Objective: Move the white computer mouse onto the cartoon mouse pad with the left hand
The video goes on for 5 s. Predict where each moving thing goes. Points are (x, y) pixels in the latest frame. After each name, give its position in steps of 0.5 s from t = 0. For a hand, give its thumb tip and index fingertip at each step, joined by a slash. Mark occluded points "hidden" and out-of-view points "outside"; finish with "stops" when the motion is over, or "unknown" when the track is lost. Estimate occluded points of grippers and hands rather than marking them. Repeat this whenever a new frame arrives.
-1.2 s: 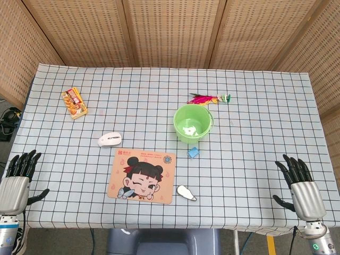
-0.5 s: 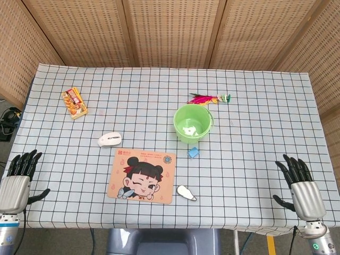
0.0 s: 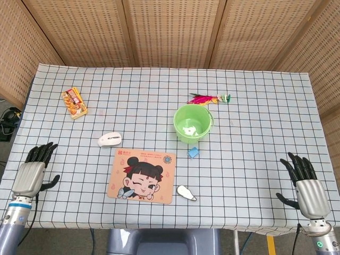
white computer mouse: (110, 139) (110, 139) (110, 139) (110, 139) (111, 142) (111, 145) (110, 148) (110, 154) stops
left robot hand: (58, 176)/(57, 145) (67, 148)/(74, 128) (86, 145)/(93, 128) (98, 147)/(105, 132) (98, 150)/(105, 136) (97, 154)/(105, 141) (94, 158)/(102, 145) (92, 165)/(101, 152) (91, 160)/(106, 138) (99, 154)/(121, 131) (102, 151)/(126, 133)
right robot hand: (277, 194)/(280, 159) (280, 192)/(285, 157) (284, 190)/(290, 156) (286, 189)/(294, 155) (286, 189)/(294, 155) (285, 190)/(293, 155) (284, 190)/(292, 156) (283, 191)/(291, 156) (284, 190)/(292, 156) (288, 188)/(295, 154) (289, 187)/(297, 153)

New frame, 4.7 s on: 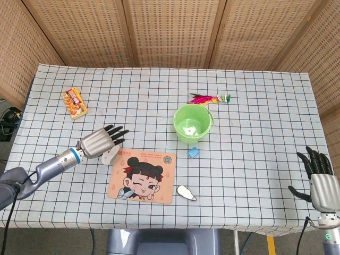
white computer mouse: (110, 154) (110, 154) (110, 154) (110, 154) (108, 154) (108, 151) (126, 165) (137, 170) (139, 172) stops
left robot hand: (104, 151)/(128, 131) (101, 151)/(125, 135) (100, 152)/(125, 138) (100, 153)/(124, 142) (99, 153)/(120, 144) (100, 150)/(118, 142) (118, 163)/(137, 155) (129, 168)/(149, 160) (131, 169)/(151, 162) (129, 170)/(155, 159) (121, 172)/(146, 153)

